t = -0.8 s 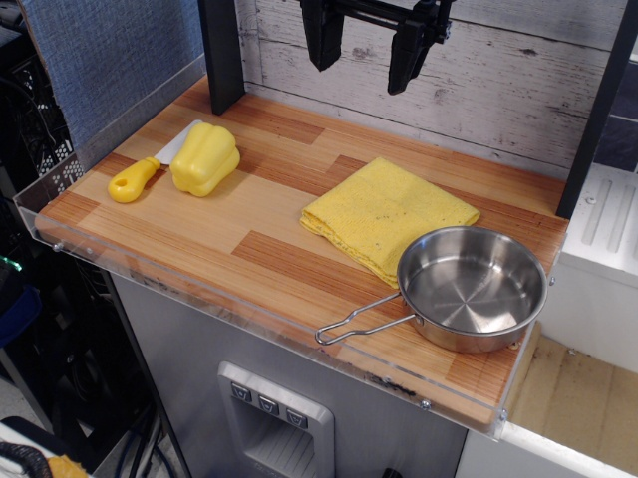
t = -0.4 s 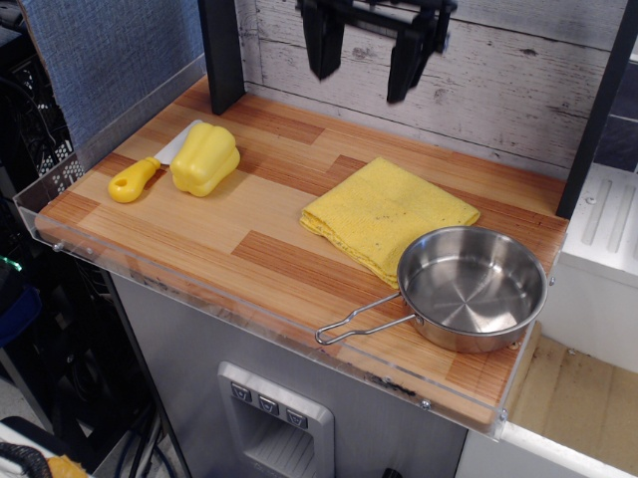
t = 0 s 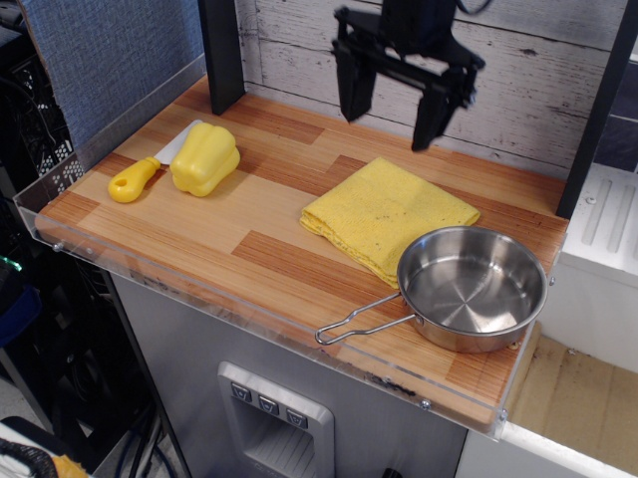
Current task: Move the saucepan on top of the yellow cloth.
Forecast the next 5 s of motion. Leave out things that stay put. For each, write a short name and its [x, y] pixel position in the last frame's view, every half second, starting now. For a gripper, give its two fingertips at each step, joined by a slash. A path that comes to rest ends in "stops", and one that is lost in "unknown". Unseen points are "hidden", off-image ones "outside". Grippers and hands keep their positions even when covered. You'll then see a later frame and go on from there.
steel saucepan: [469, 290] [469, 290] [469, 290] [469, 290] [469, 290] [469, 290] [476, 283] [483, 257] [488, 229] [470, 208] [433, 192]
black robot gripper: [352, 121]/[419, 149] [374, 164]/[436, 197] [396, 210]/[454, 245] [412, 225]/[469, 261] [414, 238]/[469, 275] [420, 246]/[444, 264] [411, 248]/[424, 257] [422, 214]/[436, 224] [417, 191]/[432, 199] [395, 176]/[410, 183] [362, 166]/[376, 172]

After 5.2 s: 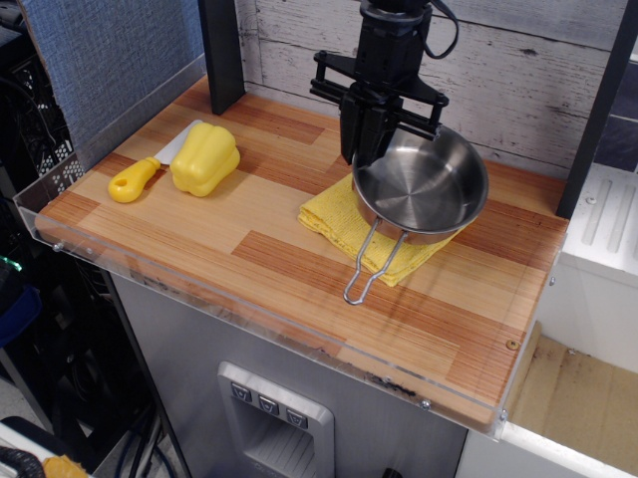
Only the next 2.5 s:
steel saucepan: [418, 185] [405, 195] [396, 201] [384, 204] [377, 204] [372, 205]
yellow cloth: [387, 217] [387, 217] [382, 216] [377, 214] stops
black robot gripper: [349, 162]/[363, 167] [339, 174]/[352, 179] [330, 184]/[343, 188] [315, 156]/[342, 166] [303, 103]/[354, 122] [294, 61]/[363, 88]

